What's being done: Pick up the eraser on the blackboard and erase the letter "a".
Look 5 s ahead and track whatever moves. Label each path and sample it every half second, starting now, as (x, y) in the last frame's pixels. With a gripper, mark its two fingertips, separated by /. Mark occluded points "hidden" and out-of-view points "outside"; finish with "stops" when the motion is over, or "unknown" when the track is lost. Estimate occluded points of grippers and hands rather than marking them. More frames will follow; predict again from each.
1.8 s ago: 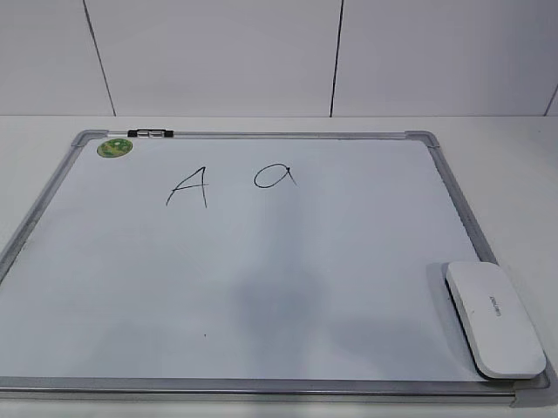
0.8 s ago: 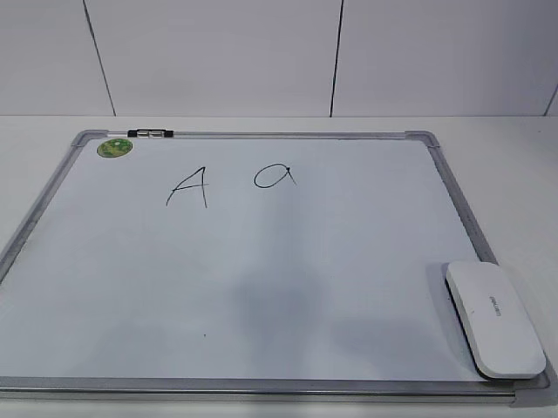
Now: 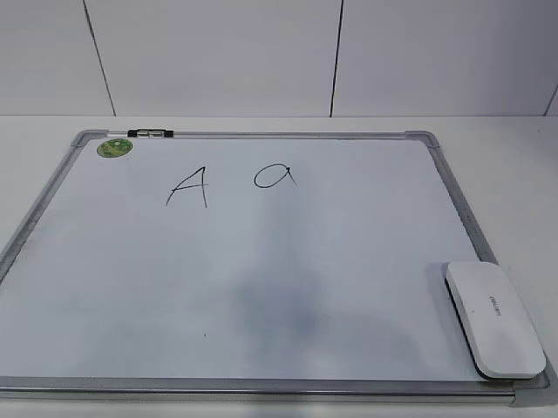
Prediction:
robot's right gripper: outside outside outside outside outside (548, 293)/outside (521, 307)/outside (501, 314)/outside (476, 300)/(544, 295) (470, 322)/(537, 317) (461, 319)/(527, 315)

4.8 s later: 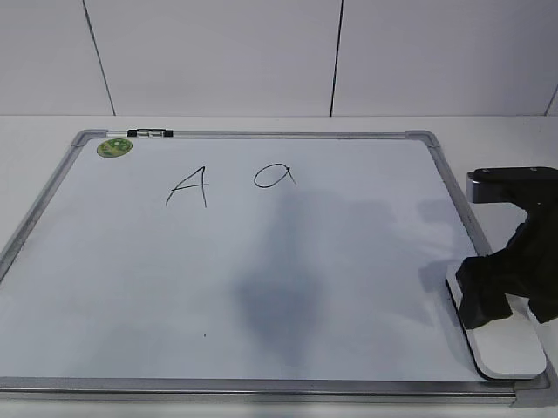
robot's right gripper: (466, 327)/(532, 322) (460, 314)/(527, 314) (460, 322)/(527, 322) (456, 320)/(522, 321) (457, 325)/(517, 327) stops

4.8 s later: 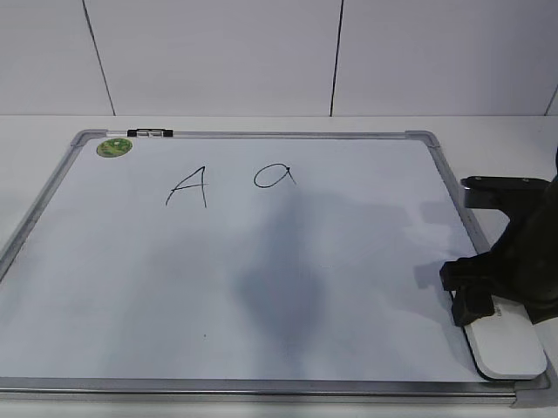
white board eraser: (494, 319) (494, 319) (494, 319) (494, 319) (494, 319) (494, 319) (494, 319) (496, 309) (498, 300) (500, 290) (486, 242)
robot's left gripper: outside outside outside/(31, 169) (37, 174)/(62, 177) (44, 195)/(66, 195) (57, 215)/(76, 215) (53, 214)/(70, 213) (58, 217)/(74, 216) (70, 217)/(71, 217) stops
robot's right gripper: (460, 325)/(514, 326) (460, 325)/(514, 326) (460, 325)/(514, 326) (460, 325)/(515, 327) (460, 325)/(514, 326) (460, 325)/(514, 326) (460, 325)/(514, 326) (460, 325)/(514, 326) (460, 325)/(514, 326) (461, 300)/(516, 300) (450, 254)/(505, 254)

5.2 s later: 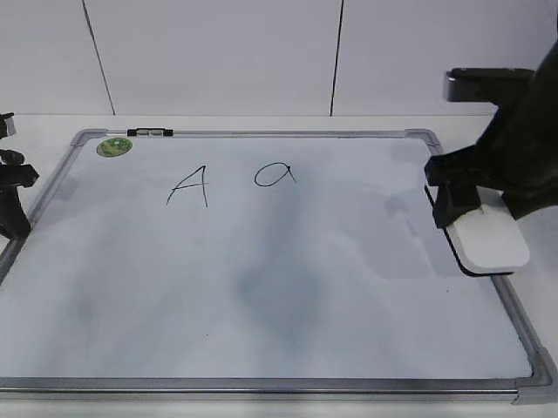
white board eraser: (478, 225) (394, 183) (354, 181) (323, 171) (314, 169) (305, 172) (298, 174) stops
robot's right gripper: (438, 225)/(491, 224) (356, 178)/(401, 171) (314, 172)/(354, 165) (294, 164)/(332, 159) (287, 167)/(324, 162) (277, 170)/(312, 165) (270, 168)/(305, 163) (268, 165)/(302, 160) (270, 167)/(304, 162) (270, 167)/(305, 163) (269, 172)/(303, 168)

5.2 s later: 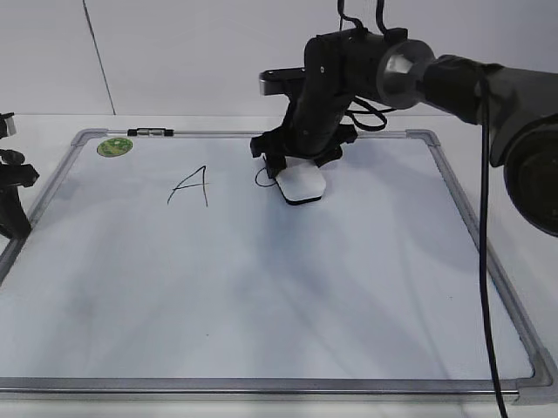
white board eraser: (295, 177) (277, 185) (271, 189) (297, 180) (303, 178) (296, 181) (293, 182) (321, 160) (349, 112) (384, 118) (445, 194)
robot's right gripper: (268, 173)/(302, 169) (237, 191)/(271, 181) (240, 192)/(274, 182) (283, 176)/(317, 170) (266, 181)/(300, 173) (230, 195)/(265, 183) (272, 180)/(306, 172) (301, 175)/(335, 166) (317, 112)/(356, 102) (351, 113)/(396, 102) (408, 193)/(461, 188)

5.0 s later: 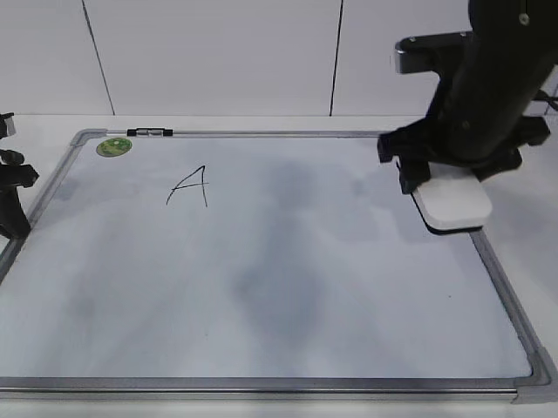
white board eraser: (443, 189) (470, 246) (491, 293) (491, 305) (482, 285) (464, 232) (471, 216) (455, 217) (453, 223) stops
robot's right gripper: (402, 185)/(454, 180) (440, 254)/(496, 252) (449, 298)/(504, 296) (462, 319)/(517, 319) (453, 308)/(507, 308) (428, 233)/(478, 231) (436, 213)/(483, 212) (425, 213)/(471, 212) (422, 222)/(467, 221) (420, 223)/(471, 222) (431, 190)/(488, 186)

